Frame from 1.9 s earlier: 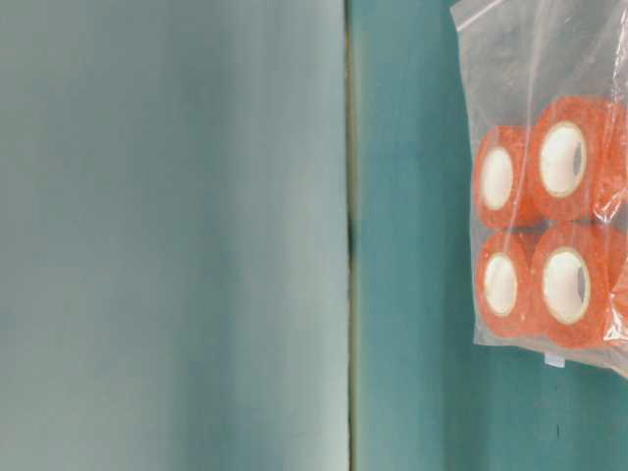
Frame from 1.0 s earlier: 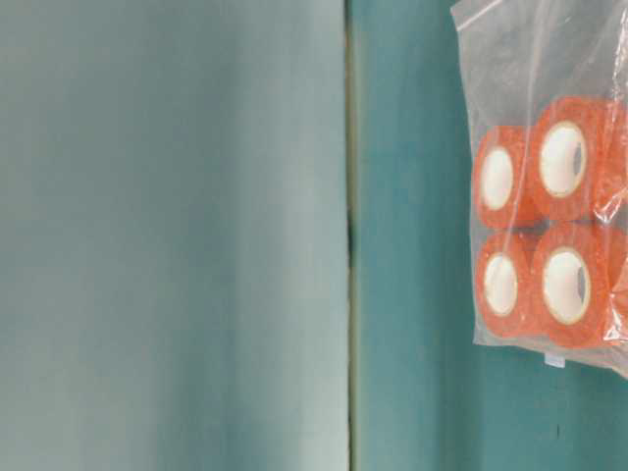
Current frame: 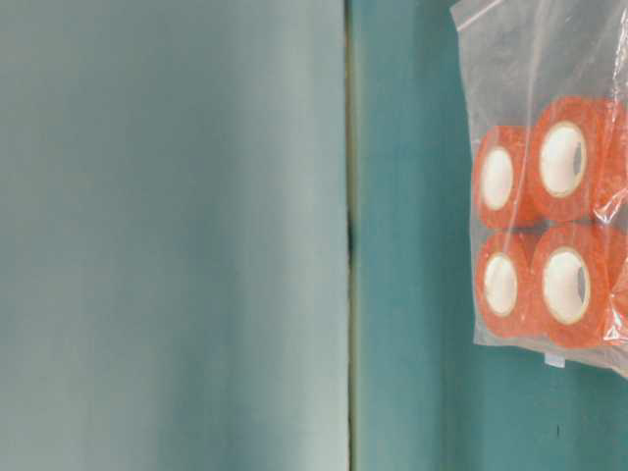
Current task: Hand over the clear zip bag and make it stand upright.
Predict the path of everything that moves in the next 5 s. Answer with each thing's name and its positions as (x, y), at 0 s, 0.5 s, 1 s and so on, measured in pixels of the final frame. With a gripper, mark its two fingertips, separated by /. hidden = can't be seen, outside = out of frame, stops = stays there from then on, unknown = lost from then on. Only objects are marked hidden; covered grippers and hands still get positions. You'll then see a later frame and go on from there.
clear zip bag with orange tape rolls: (557, 181) (557, 181) (557, 181) (557, 181) (557, 181) (557, 181) (557, 179) (555, 179) (512, 165) (445, 143) (378, 120)
left gripper: outside outside outside outside (491, 57)/(485, 54) (508, 53)/(500, 49) (534, 32)/(527, 30) (528, 44)/(522, 41) (455, 68)/(449, 65) (355, 83)/(350, 79) (255, 98)/(251, 94)

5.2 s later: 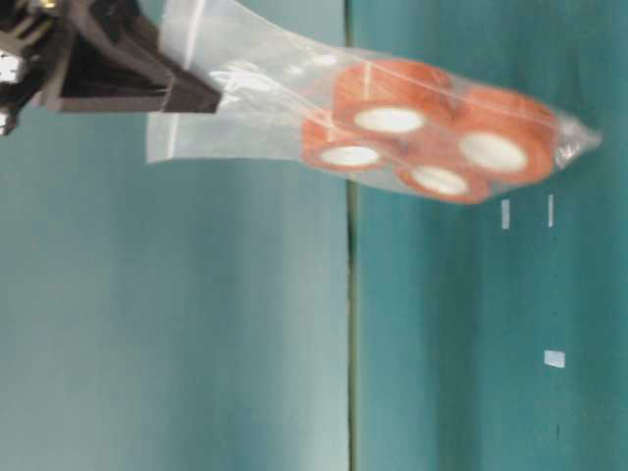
clear zip bag with orange tape rolls: (353, 112) (313, 105) (301, 139) (308, 168) (325, 194) (330, 207) (331, 204) (341, 206) (349, 208) (350, 206) (355, 203)
left gripper: (218, 103)/(214, 99) (172, 121)/(168, 116) (164, 143)/(160, 141) (177, 166)/(173, 164) (195, 189)/(191, 187) (204, 201)/(200, 199) (206, 200)/(202, 198) (215, 202)/(211, 200) (222, 204)/(218, 202) (225, 203)/(221, 201) (233, 201)/(229, 199)

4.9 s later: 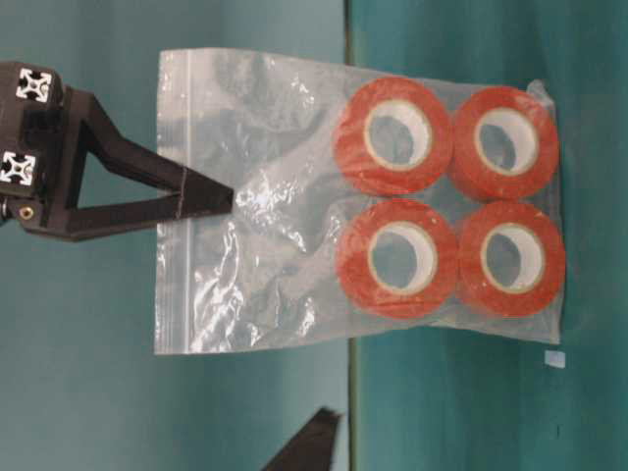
clear zip bag with orange tape rolls: (355, 203) (356, 202) (357, 201) (358, 200) (359, 198) (362, 196) (364, 194) (364, 194) (361, 196) (362, 202) (363, 204)
left gripper: (233, 201)/(229, 199) (235, 201)/(231, 199) (237, 200)/(233, 198) (240, 199)/(236, 197) (244, 197)/(240, 195) (249, 195)/(245, 193) (254, 193)/(250, 192) (255, 194)/(251, 192) (266, 173)/(241, 177) (277, 150)/(230, 155) (247, 101)/(215, 95)
right gripper: (332, 411)/(319, 432) (402, 355)/(385, 373) (473, 299)/(452, 314) (496, 245)/(475, 265) (495, 221)/(477, 243) (500, 215)/(483, 235) (504, 208)/(489, 227) (507, 207)/(492, 226) (508, 208)/(494, 226) (510, 212)/(496, 229) (511, 214)/(496, 231)

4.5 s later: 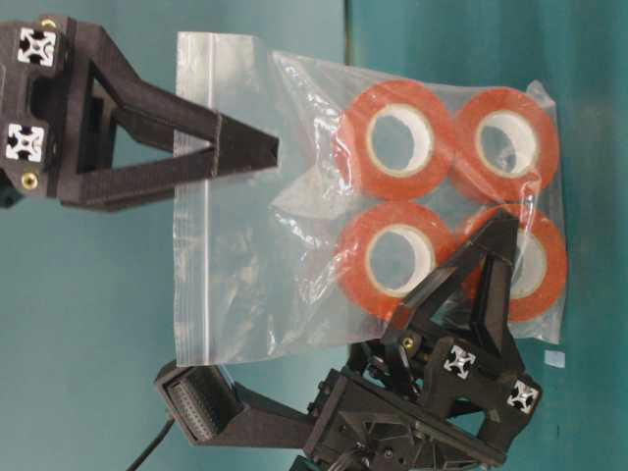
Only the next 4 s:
left gripper: (278, 152)/(231, 157) (248, 103)/(215, 97) (218, 54)/(200, 37) (187, 23)/(178, 0) (135, 9)/(137, 0) (121, 6)/(125, 0) (123, 8)/(127, 0) stops

